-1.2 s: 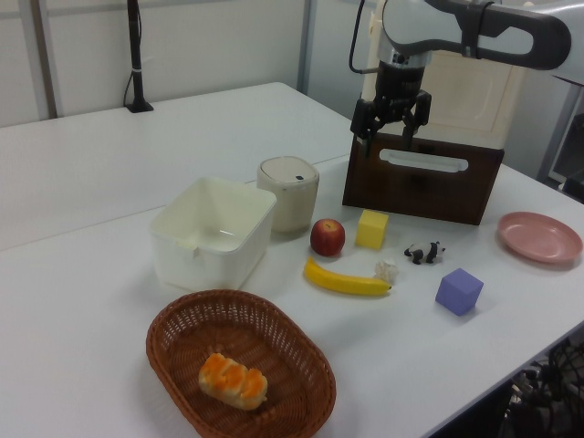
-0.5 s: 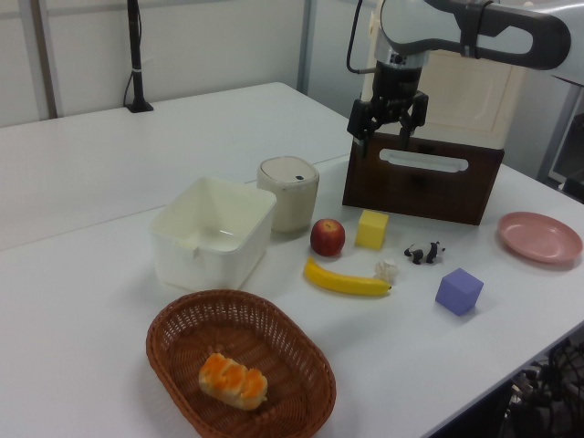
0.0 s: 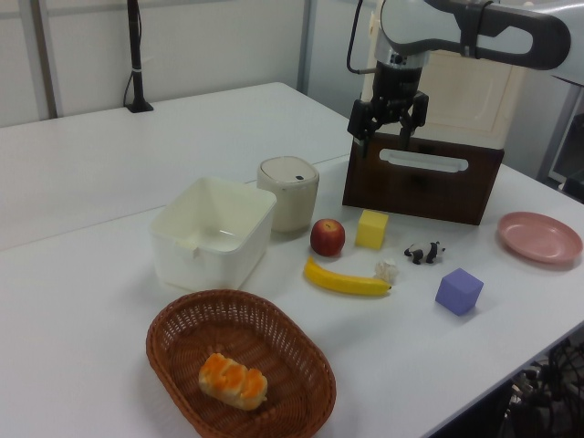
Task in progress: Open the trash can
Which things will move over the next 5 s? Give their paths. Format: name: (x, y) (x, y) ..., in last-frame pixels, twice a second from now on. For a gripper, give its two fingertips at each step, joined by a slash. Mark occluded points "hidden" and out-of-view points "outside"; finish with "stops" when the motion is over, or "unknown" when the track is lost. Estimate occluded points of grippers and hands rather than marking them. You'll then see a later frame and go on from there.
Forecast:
gripper: (400, 148)/(362, 155) (405, 152)/(366, 159) (397, 158)/(373, 163) (383, 163)/(383, 163) (357, 146)/(356, 146) (322, 148)/(322, 148) (312, 147)/(312, 147) (306, 156)/(306, 156) (306, 160)/(306, 160) (302, 166)/(302, 167) (302, 169)/(302, 169)

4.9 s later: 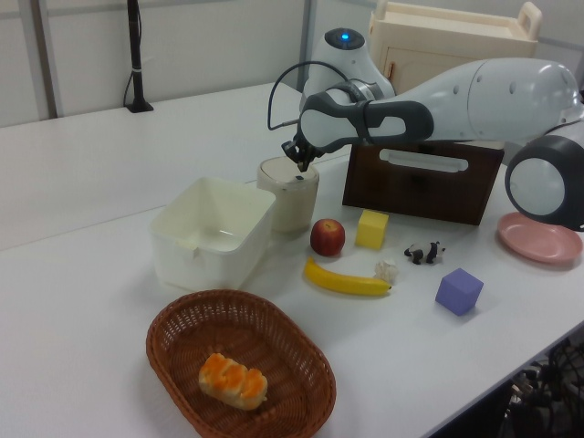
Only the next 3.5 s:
beige trash can: (288, 195) (288, 195) (288, 195) (287, 194) (285, 189) (285, 181) stops
gripper: (302, 168)/(302, 168) (301, 173)/(301, 173) (298, 174)/(298, 174) (298, 174)/(298, 174) (294, 163)/(294, 163) (325, 138)/(324, 139) (337, 164)/(336, 165) (387, 142)/(364, 149)

